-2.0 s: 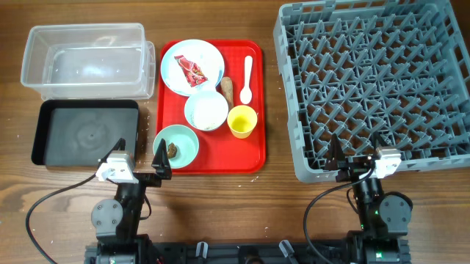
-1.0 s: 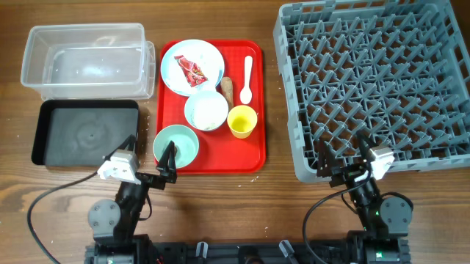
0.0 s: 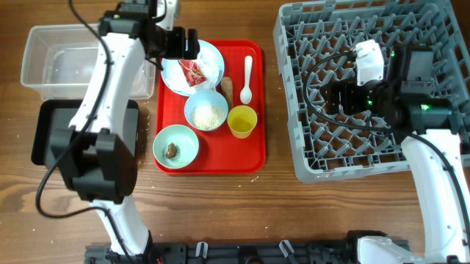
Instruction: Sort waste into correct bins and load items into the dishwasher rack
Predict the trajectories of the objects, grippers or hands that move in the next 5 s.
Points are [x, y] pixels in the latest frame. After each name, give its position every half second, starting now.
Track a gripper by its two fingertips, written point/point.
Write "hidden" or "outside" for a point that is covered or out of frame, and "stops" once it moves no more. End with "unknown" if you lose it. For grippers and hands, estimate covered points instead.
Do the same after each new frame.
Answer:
red wrapper: [191, 70] [191, 70] [191, 70] [105, 38] [112, 70] [112, 70] [112, 70] [112, 70] [112, 70] [112, 70] hidden
white napkin: [195, 71] [195, 71] [195, 71] [110, 37] [125, 54] [125, 54] [125, 54] [125, 54] [125, 54] [125, 54] hidden
yellow cup: [242, 121] [242, 121] [242, 121] [242, 121] [242, 121] [242, 121] [242, 121] [252, 69] [260, 58] [261, 60] [315, 80]
robot's left gripper: [166, 48]/[199, 49] [179, 70]/[209, 68] [199, 73]/[200, 73] [113, 19]/[113, 19] [95, 55]/[125, 43] [203, 79]/[228, 80] [230, 122]/[241, 123] [242, 76]/[242, 76] [253, 65]/[253, 65] [255, 68]/[256, 64] [192, 60]/[200, 55]
robot's right gripper: [322, 90]/[358, 78] [320, 89]/[355, 83] [320, 89]/[355, 83] [320, 89]/[355, 83] [320, 88]/[356, 83] [320, 88]/[355, 83] [320, 88]/[356, 83] [296, 74]/[320, 64] [267, 71]/[271, 50] [264, 69]/[266, 55] [330, 80]/[347, 87]

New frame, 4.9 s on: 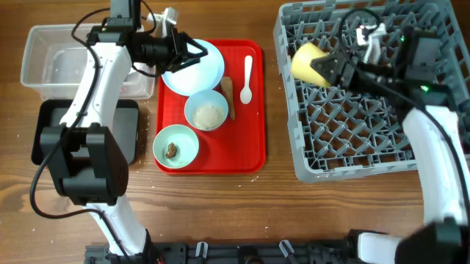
yellow cup: [311, 65] [331, 142] [323, 151] [323, 155] stops
light blue bowl: [206, 110] [206, 110] [206, 110] [206, 110] [195, 110] [139, 110] [94, 116] [74, 110] [65, 100] [117, 100] [194, 106]
white rice: [207, 115] [207, 115] [207, 115] [207, 115] [196, 115] [138, 115] [93, 128] [83, 139] stops
robot's left gripper: [201, 58]/[207, 53] [163, 63]/[174, 58] [146, 67]/[161, 62] [218, 96]/[231, 99] [222, 114]/[227, 117] [224, 92]/[225, 92] [98, 110]/[98, 110] [71, 91]/[71, 91] [51, 92]/[51, 92] [96, 72]/[96, 72] [219, 116]/[220, 116]
robot's right gripper: [314, 65]/[326, 70] [324, 135]/[348, 142] [317, 133]/[349, 140] [313, 65]/[345, 71] stops

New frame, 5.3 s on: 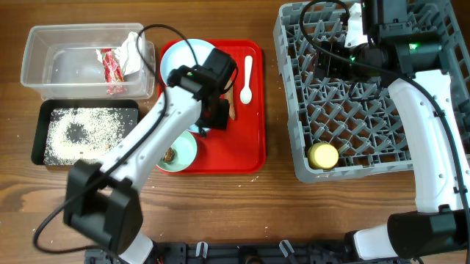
green bowl: [174, 150] [165, 145] [121, 121] [96, 112] [108, 112] [170, 137] [176, 156] stops
brown food scrap: [169, 155] hidden hidden hidden [88, 143] stops
robot's left gripper: [197, 118]/[220, 122] [196, 157]/[197, 157] [124, 101]/[124, 101] [87, 96]/[86, 96] [88, 87]/[88, 87] [196, 143]/[196, 143] [197, 156]/[206, 158] [219, 94]/[238, 96] [221, 93]/[237, 90] [221, 98]/[231, 96] [227, 88]/[229, 88]

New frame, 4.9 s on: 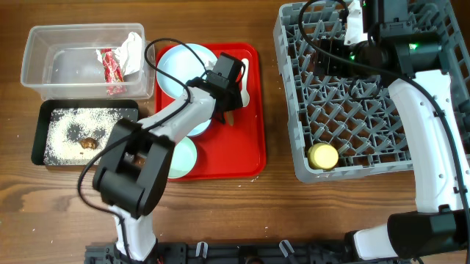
light blue bowl: [190, 116] [190, 116] [190, 116] [190, 116] [192, 115] [198, 115] [199, 117] [199, 117] [237, 51] hidden [330, 14]
brown food scrap: [88, 143] hidden hidden [84, 153] stops
carrot: [226, 103] hidden [100, 137] [103, 140] stops
robot's left gripper: [227, 99]/[229, 99] [99, 97]/[101, 95] [96, 143]/[101, 133] [82, 105]/[98, 88] [84, 102]/[115, 77] stops
robot's right gripper: [311, 61]/[344, 63] [311, 58]/[344, 60] [311, 58]/[344, 60] [254, 57]/[282, 55] [198, 118]/[214, 116] [224, 100]/[226, 100] [269, 45]/[269, 45] [211, 110]/[225, 108] [230, 112]/[231, 112] outside [337, 1]/[338, 0]

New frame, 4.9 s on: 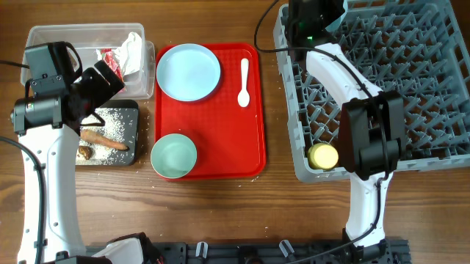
light blue bowl: [332, 13] [319, 23] [304, 54] stops
green bowl: [174, 156] [174, 156] [174, 156] [174, 156] [179, 148] [190, 126] [332, 43] [340, 65] [347, 70] [334, 79] [318, 90]
robot's right gripper: outside [320, 18]/[328, 10] [279, 23]/[301, 0] [192, 98]/[213, 90] [186, 134]/[200, 131] [206, 124]/[207, 124] [376, 47]/[376, 47] [351, 66]/[351, 66] [358, 69]/[358, 69] [348, 69]/[349, 69] [309, 84]/[326, 71]

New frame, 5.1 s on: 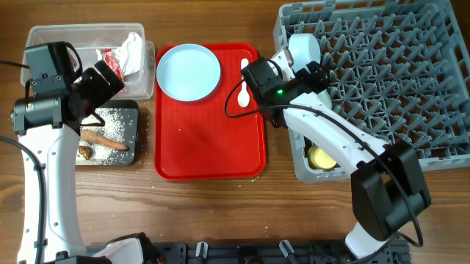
light blue plate: [188, 72] [188, 72] [188, 72] [190, 80] [195, 101] [327, 18] [366, 46] stops
robot's right gripper: [302, 88]/[327, 69] [226, 61]/[262, 44] [215, 74]/[233, 79] [214, 86]/[218, 87] [225, 93]/[225, 93] [396, 16]/[397, 16] [398, 18]/[398, 18] [323, 19]/[364, 10] [223, 83]/[244, 77] [242, 85]/[249, 85] [244, 85]/[245, 85]

